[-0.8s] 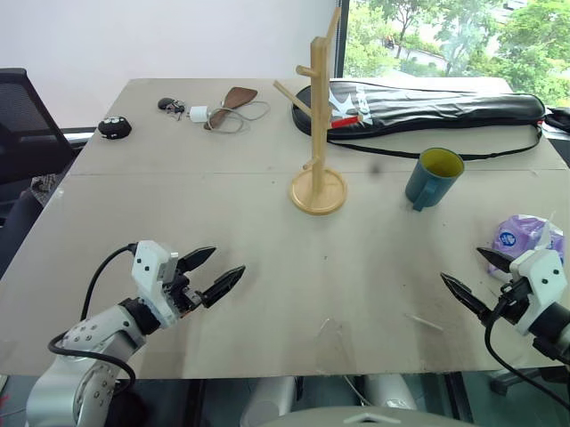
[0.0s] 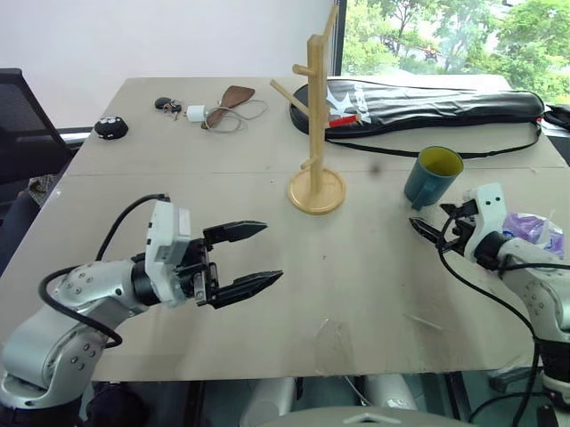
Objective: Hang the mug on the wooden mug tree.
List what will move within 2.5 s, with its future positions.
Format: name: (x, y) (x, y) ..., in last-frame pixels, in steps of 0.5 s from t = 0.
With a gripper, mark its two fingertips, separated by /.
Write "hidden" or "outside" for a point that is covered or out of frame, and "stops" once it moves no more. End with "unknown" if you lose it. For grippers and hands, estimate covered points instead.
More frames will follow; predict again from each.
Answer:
teal mug with yellow interior: (433, 177) (421, 149) (406, 115) (383, 93) (364, 125) (346, 157)
left gripper: (267, 226)/(283, 272) (250, 220)/(271, 266) (229, 213)/(254, 256) (209, 207)/(238, 248) (215, 207)/(245, 245) (220, 206)/(252, 241)
right gripper: (409, 218)/(440, 205) (393, 189)/(412, 180) (375, 157)/(389, 149) (353, 133)/(366, 125) (354, 149)/(370, 126) (355, 164)/(373, 127)

